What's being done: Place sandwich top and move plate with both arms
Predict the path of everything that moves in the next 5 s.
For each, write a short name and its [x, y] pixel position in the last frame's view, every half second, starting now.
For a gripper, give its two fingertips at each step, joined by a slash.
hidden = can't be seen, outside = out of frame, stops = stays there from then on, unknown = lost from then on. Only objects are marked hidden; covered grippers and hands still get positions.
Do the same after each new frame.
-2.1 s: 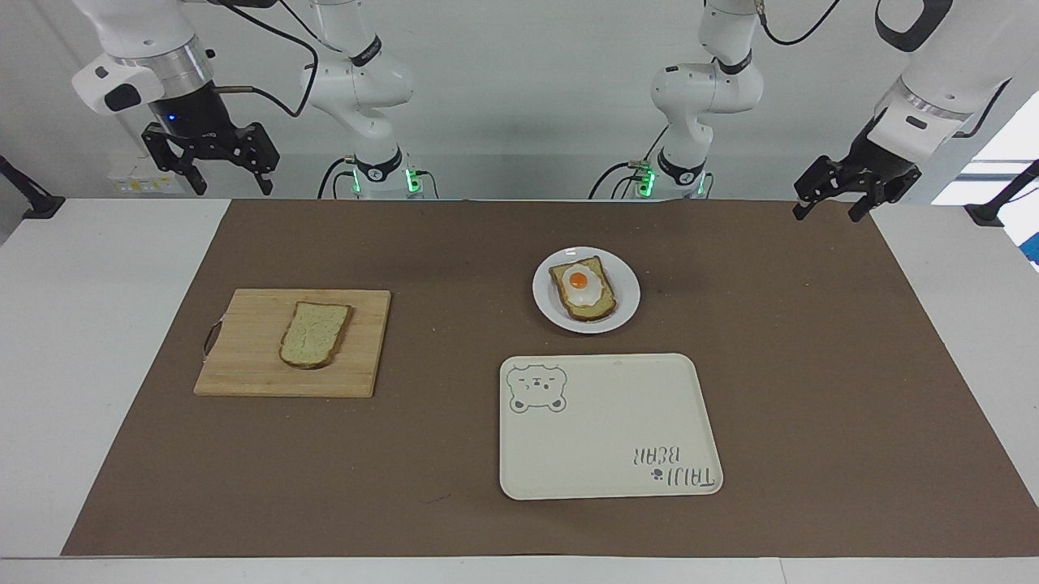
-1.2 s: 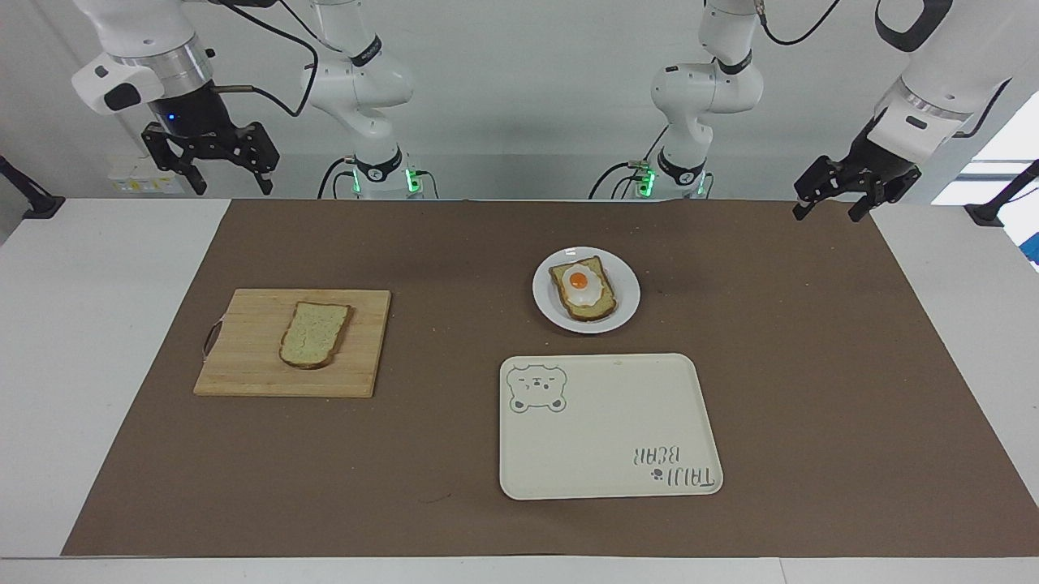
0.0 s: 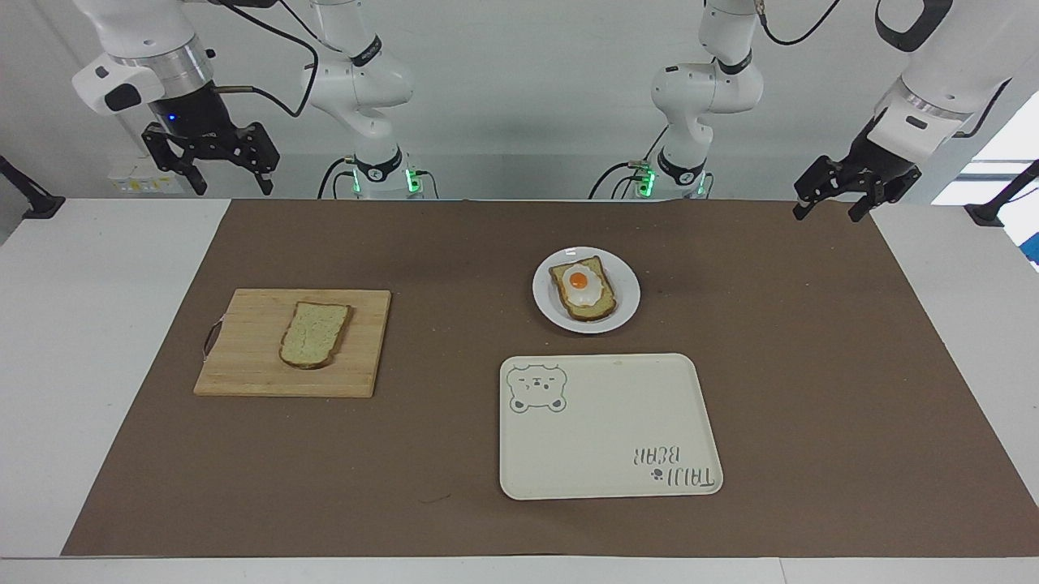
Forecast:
left gripper: [201, 193]/[268, 193] [201, 193]/[268, 193] [195, 209]/[262, 209] [202, 259]/[265, 261] [228, 312]/[286, 313] [245, 333]/[298, 332] [257, 333]/[306, 330] [270, 334]/[318, 331] [287, 333]/[312, 334] [297, 333]/[305, 334] [293, 331]/[300, 333]

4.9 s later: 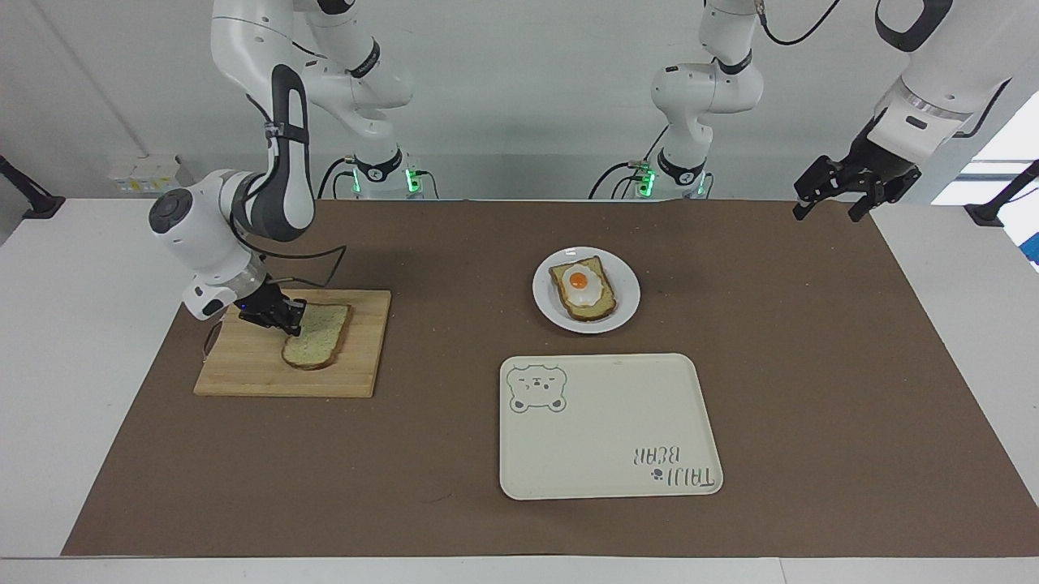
plain bread slice: [317, 334] [320, 330] [330, 305] [420, 298] [512, 290] [570, 280] [594, 275] [593, 282] stops
left gripper: [294, 333]/[300, 334] [291, 325]/[297, 325] [303, 301]/[308, 298] [394, 295]/[400, 292] [487, 285]/[494, 284] [546, 273]/[552, 272] [573, 271]/[579, 269] [570, 280]/[577, 279] [540, 298]/[572, 291] [482, 321]/[531, 311] [405, 319]/[458, 317]

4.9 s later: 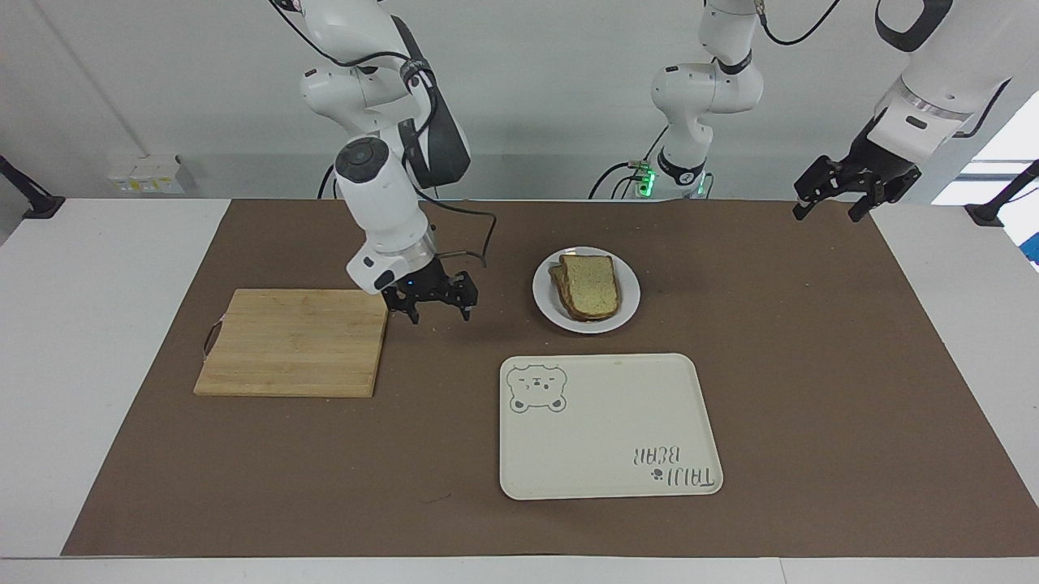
plain bread slice: [591, 286] [591, 286] [591, 286] [591, 286] [591, 286] [591, 286] [590, 283] [588, 281] [595, 283] [617, 291] [649, 338]
white round plate: [586, 290] [586, 290] [586, 290] [586, 290] [586, 290] [586, 290] [585, 289] [584, 286] [591, 287] [614, 294] [644, 343]
toast with fried egg: [583, 289] [583, 289] [583, 289] [583, 289] [583, 289] [583, 289] [582, 286] [580, 284] [588, 285] [609, 292] [640, 340]
left gripper: [416, 323]/[468, 320] [357, 303]/[410, 304] [295, 266]/[351, 270] [255, 239]/[314, 241] [235, 220]/[297, 222] [222, 200]/[286, 202] [213, 191]/[280, 193] [215, 194]/[282, 195] stops
right gripper: [797, 219]/[854, 221] [734, 212]/[785, 221] [686, 228]/[729, 241] [652, 251]/[690, 267] [629, 263]/[658, 279] [622, 267]/[636, 277] [620, 273]/[626, 279] [620, 275]/[625, 280] [631, 274]/[636, 279] [656, 280]/[661, 285] [688, 323]/[694, 327]

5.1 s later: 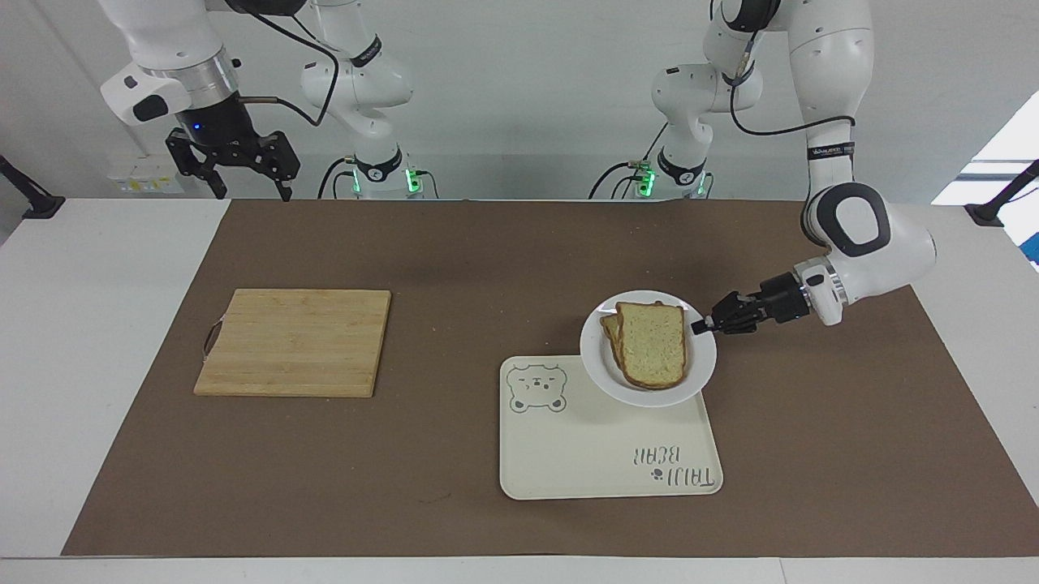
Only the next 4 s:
plain bread slice: [653, 344] [629, 400] [623, 411] [613, 413] stops
white round plate: [648, 349] [627, 403] [620, 416] [611, 417] stops
toast with fried egg: [643, 346] [623, 401] [616, 412] [607, 413] stops
right gripper: [692, 328]/[698, 333] [671, 382]/[678, 387] [665, 395]/[673, 399] [661, 396]/[676, 402] [684, 395]/[701, 407] [722, 383]/[753, 394] [770, 361]/[820, 364] [789, 293]/[846, 295] [780, 250]/[840, 252]

